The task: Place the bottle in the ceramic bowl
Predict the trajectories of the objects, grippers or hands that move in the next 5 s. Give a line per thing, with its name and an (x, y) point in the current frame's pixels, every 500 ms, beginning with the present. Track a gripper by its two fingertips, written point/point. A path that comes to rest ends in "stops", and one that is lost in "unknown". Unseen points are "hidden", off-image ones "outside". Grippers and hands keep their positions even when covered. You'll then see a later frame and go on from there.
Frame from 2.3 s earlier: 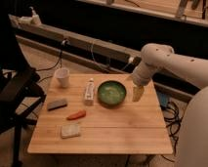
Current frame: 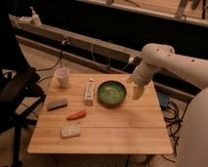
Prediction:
robot's right gripper: (134, 99)/(129, 85) (131, 97)/(127, 86) (130, 93)/(126, 82) (121, 93)/(116, 82) (118, 92)/(113, 81) (115, 91)/(109, 80) (117, 95)/(105, 78) (113, 93)/(96, 79) (108, 90)/(98, 83) (107, 90)/(97, 83) (108, 90)/(99, 84)

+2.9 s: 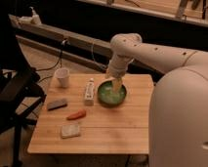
robot's right gripper: (116, 94)/(106, 78) (114, 93)/(97, 79) (108, 91)/(98, 82) (107, 90)/(97, 82) (108, 90)/(99, 84) (106, 90)/(96, 84) (106, 92)/(95, 86) (105, 93)/(86, 84) (102, 92)/(83, 86) (96, 94)/(84, 91) (94, 94)/(82, 91)

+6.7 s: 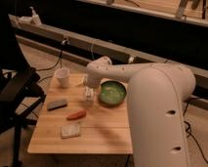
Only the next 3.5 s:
robot's right gripper: (97, 95)/(79, 88) (95, 95)/(77, 89) (94, 96)/(75, 90) (93, 99)/(76, 93) (90, 100)/(79, 96) (90, 99)/(80, 96) (89, 98)/(83, 95) (89, 98)/(83, 96)

